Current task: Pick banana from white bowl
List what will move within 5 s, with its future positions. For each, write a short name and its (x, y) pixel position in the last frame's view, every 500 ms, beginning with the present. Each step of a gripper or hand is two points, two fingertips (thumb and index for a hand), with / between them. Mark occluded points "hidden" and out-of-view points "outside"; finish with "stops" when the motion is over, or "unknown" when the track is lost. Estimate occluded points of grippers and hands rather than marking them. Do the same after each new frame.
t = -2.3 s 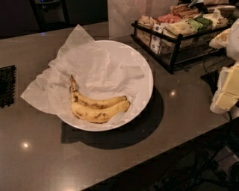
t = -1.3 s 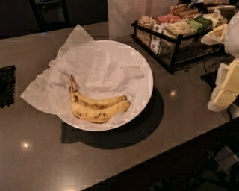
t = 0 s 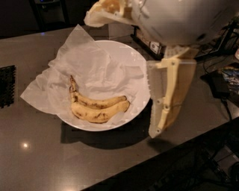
robot gripper: (87, 23)/(152, 136) (74, 31)/(129, 125) (61, 38)/(105, 113) (64, 42)/(100, 111) (67, 42)/(102, 111) (80, 54)/(109, 116) (82, 64)/(110, 118) (78, 61)/(108, 112) (73, 58)/(107, 106) (75, 72)/(97, 105) (80, 79)/(96, 107)

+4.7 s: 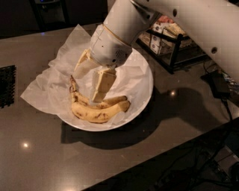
robot gripper: (76, 77)/(93, 104) (82, 80)/(97, 108) (87, 83)/(100, 112) (90, 83)/(100, 113) (85, 76)/(96, 106) (80, 82)/(91, 111) (76, 90)/(86, 117) (75, 90)/(85, 118) (78, 90)/(87, 118) (84, 88)/(90, 117) (84, 87)/(89, 114)

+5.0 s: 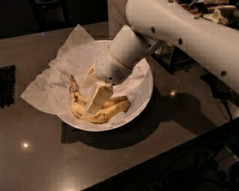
spotted banana with long stem: (96, 100) (96, 100) (96, 100) (96, 100) (96, 100) (95, 101) (95, 102) (97, 102) (100, 102) stops
yellow banana with short stem: (98, 112) (98, 112) (98, 112) (98, 112) (98, 112) (99, 112) (101, 113) (104, 113) (107, 112) stops
white paper liner: (84, 80) (84, 80) (84, 80) (84, 80) (84, 80) (85, 82) (86, 85) (88, 86) (91, 87) stops
robot gripper: (84, 87)/(89, 114) (82, 85)/(87, 111) (80, 88)/(86, 112) (76, 90)/(83, 114) (72, 91)/(78, 116) (70, 91)/(77, 116) (73, 94)/(80, 121) (78, 98)/(84, 120) (83, 101)/(87, 120) (86, 104)/(89, 118) (86, 107)/(89, 112)

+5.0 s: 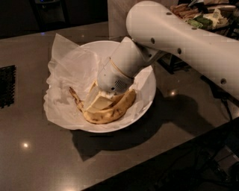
white paper liner: (91, 87) (91, 87) (91, 87) (91, 87) (91, 87) (91, 86) (92, 85) (91, 83) (91, 82) (90, 80) (89, 81)
robot gripper: (86, 107)/(89, 112) (85, 106)/(88, 112) (82, 106)/(85, 110) (82, 103)/(86, 113) (86, 97)/(91, 119) (88, 92)/(100, 127) (87, 100)/(97, 126) (80, 99)/(92, 120) (72, 90)/(82, 111) (66, 82)/(73, 104) (66, 80)/(73, 104)
human hand on the left: outside outside outside outside (72, 2)/(70, 4) (59, 11)/(58, 13) outside outside outside outside outside

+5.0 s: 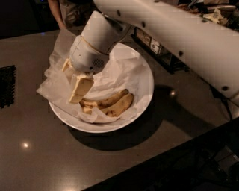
robot gripper: (66, 80)/(73, 104) (85, 83)/(93, 106) (104, 81)/(111, 103) (104, 74)/(109, 96) (99, 76)/(104, 95) (96, 82)/(101, 100) (95, 91)/(100, 106) (92, 94)/(97, 108) (93, 96)/(98, 109) (95, 97)/(99, 110) (97, 98)/(102, 111)
human hand on the left: outside outside (85, 25)/(83, 29) (68, 18)/(66, 21) (61, 22)/(58, 26) (61, 29)/(57, 34) outside outside outside outside outside
human hand on the right: outside outside outside (90, 20)/(92, 23) (92, 16)/(94, 19) (100, 13)/(103, 15) outside outside outside outside outside

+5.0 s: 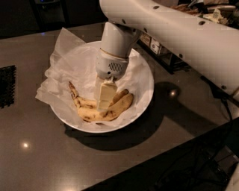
yellow banana with short stem: (104, 110) (104, 110) (104, 110) (104, 110) (104, 111) (104, 111) (104, 111) (104, 111) (105, 114) (105, 115) (104, 113)

